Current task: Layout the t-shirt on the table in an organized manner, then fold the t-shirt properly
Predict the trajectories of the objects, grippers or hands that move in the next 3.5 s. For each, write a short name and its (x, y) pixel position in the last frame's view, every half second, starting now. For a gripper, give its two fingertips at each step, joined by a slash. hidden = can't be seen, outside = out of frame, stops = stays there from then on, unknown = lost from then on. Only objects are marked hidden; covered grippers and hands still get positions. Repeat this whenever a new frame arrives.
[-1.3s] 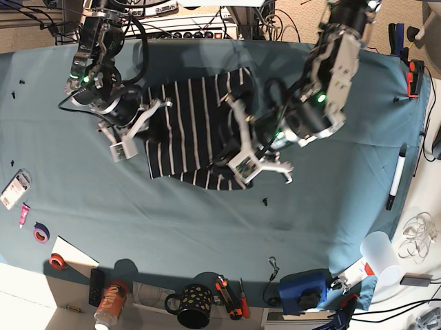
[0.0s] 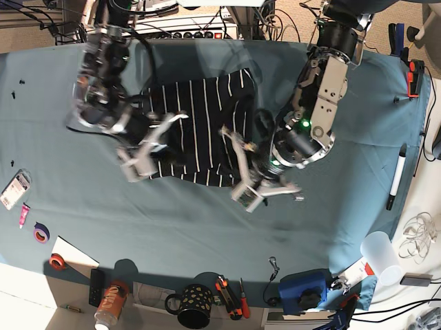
robot's left gripper: (238, 192)/(238, 191) (299, 183)/(299, 183) (337, 163)/(336, 163) (352, 116)/(352, 116) (375, 44)/(374, 44) outside outside outside
robot's right gripper: (189, 153)/(189, 154) (199, 141)/(199, 141) (179, 151)/(178, 151) (142, 102)/(141, 102) (145, 21)/(145, 21) outside outside outside

